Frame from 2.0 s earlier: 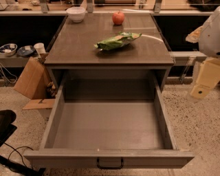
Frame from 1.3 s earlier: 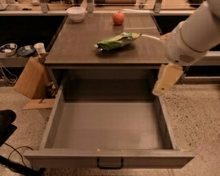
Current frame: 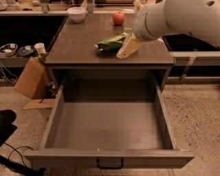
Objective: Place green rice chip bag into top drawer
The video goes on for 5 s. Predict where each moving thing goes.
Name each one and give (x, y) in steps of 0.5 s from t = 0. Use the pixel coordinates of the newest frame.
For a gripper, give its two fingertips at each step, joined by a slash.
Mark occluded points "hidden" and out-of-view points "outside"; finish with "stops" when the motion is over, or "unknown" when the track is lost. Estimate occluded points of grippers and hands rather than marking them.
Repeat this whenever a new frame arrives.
green rice chip bag: (118, 41) (118, 41) (118, 41) (118, 41) (118, 41) (117, 41) (117, 40) (117, 38) (117, 37) (117, 28) (117, 20)
robot gripper: (135, 2)/(118, 56) (131, 6)/(114, 58) (127, 20)/(110, 64) (125, 26)/(108, 65) (124, 19)/(109, 58) (122, 18)/(109, 52) (118, 23)/(109, 47) (116, 27)/(111, 43) (114, 31)/(113, 38) (115, 18)/(114, 29) (117, 5)/(115, 20)

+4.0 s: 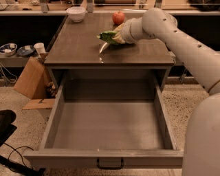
green rice chip bag: (117, 37) (117, 28) (117, 20) (120, 54) (123, 89) (125, 102) (127, 114) (129, 125) (129, 132) (128, 137) (128, 137)
robot gripper: (114, 31)/(113, 38) (115, 18)/(114, 29) (117, 5)/(115, 20) (122, 41)/(120, 53) (126, 76)/(125, 87) (125, 81)/(123, 95) (124, 87)/(121, 103) (126, 85)/(120, 114) (129, 77)/(120, 122) (124, 72)/(116, 122) (123, 58)/(120, 107)

